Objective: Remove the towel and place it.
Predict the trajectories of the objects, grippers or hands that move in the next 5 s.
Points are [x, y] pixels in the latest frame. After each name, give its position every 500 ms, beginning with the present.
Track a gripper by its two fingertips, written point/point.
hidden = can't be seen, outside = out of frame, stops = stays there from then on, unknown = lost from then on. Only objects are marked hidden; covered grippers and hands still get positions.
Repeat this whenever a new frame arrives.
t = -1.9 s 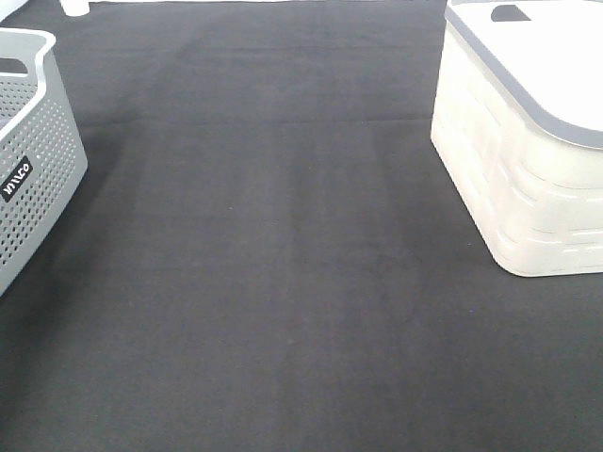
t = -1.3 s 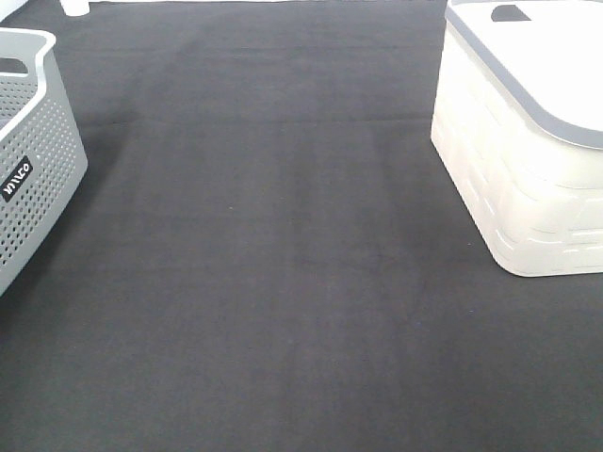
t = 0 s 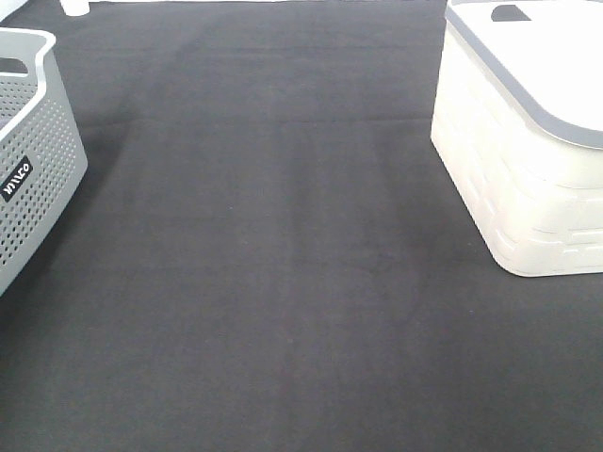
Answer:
lavender-gray towel: hidden hidden hidden hidden hidden hidden hidden [17, 61] [84, 77] [168, 96] [253, 115]

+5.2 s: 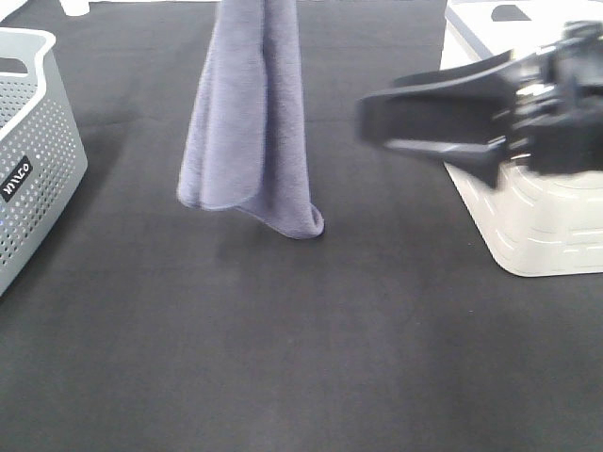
lavender-gray towel: [251, 115] [299, 107] [297, 122] [356, 115] [352, 113] [351, 116] [348, 118] [335, 133] [330, 149] [347, 137] [324, 106]
right gripper: [359, 119]/[394, 92] [307, 153]/[345, 118] [289, 149]/[326, 115] [279, 150]/[331, 111] [291, 157]/[350, 114] [286, 161]/[336, 129] [290, 190]/[317, 173] [314, 222]/[323, 215] [379, 219]/[383, 215] [456, 145]/[460, 140] [449, 65]/[453, 61]

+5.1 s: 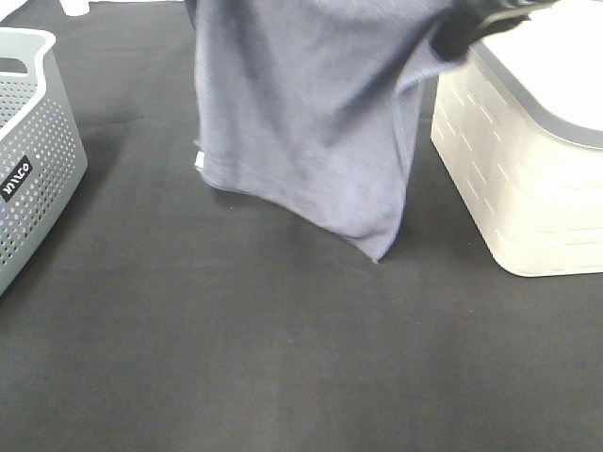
lavender-gray towel: [311, 98] [269, 68] [271, 87] [275, 109] [282, 138] [283, 173] [278, 211] [280, 234] [282, 251] [277, 260] [268, 273]
left gripper: outside outside outside [175, 73]/[181, 75] [174, 124]/[180, 128] [155, 195]/[162, 198] [130, 256]/[137, 260] [126, 285]/[133, 288] [123, 304]/[129, 308] [111, 319]/[119, 324] [99, 336]/[116, 349]
right gripper: [438, 50]/[442, 46] outside outside [401, 105]/[406, 106] [401, 142]/[407, 144] [409, 195]/[415, 197] [422, 267]/[429, 268] [433, 314]/[440, 314] [436, 346]/[446, 343] [420, 345]/[450, 336] [405, 334]/[462, 325]

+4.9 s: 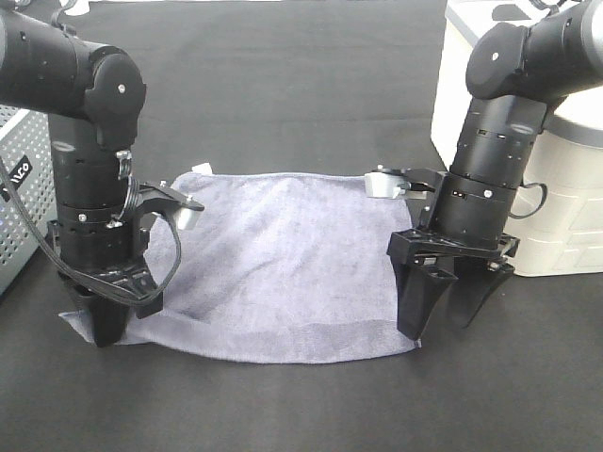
lavender-gray towel: [269, 271] [265, 277] [265, 278] [265, 278] [265, 278] [266, 281] [267, 285] [269, 287] stops
left gripper: [101, 338]/[109, 345] [92, 324]/[129, 351] [78, 283]/[120, 308] [55, 235]/[102, 258] [21, 210]/[72, 228] [8, 200]/[59, 216] [8, 200]/[60, 216] [8, 200]/[62, 216] [8, 200]/[63, 217] stops
right gripper: [410, 337]/[466, 326] [392, 323]/[448, 318] [367, 304]/[422, 298] [349, 303]/[407, 297] [354, 319]/[414, 307] [374, 358]/[432, 343] [387, 390]/[442, 372] [375, 388]/[426, 364] [372, 404]/[412, 377] [393, 441]/[420, 424] [386, 428]/[420, 414]

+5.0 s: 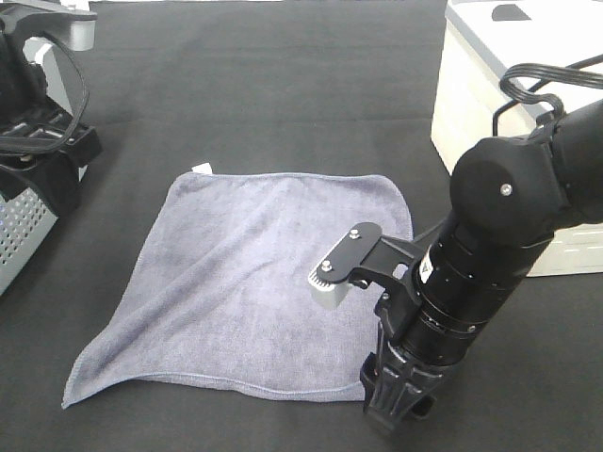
left gripper: [9, 200]/[68, 216] [10, 200]/[69, 216] [11, 200]/[71, 216] [13, 201]/[73, 218] [14, 201]/[74, 218] [11, 201]/[89, 219] [3, 151]/[49, 168] outside outside outside outside
right gripper: [386, 428]/[420, 414] [389, 447]/[419, 431] [400, 450]/[415, 450] [382, 450]/[407, 450] [364, 427]/[405, 414] [374, 399]/[427, 383] [435, 191]/[535, 161] [566, 82]/[595, 54] outside outside outside

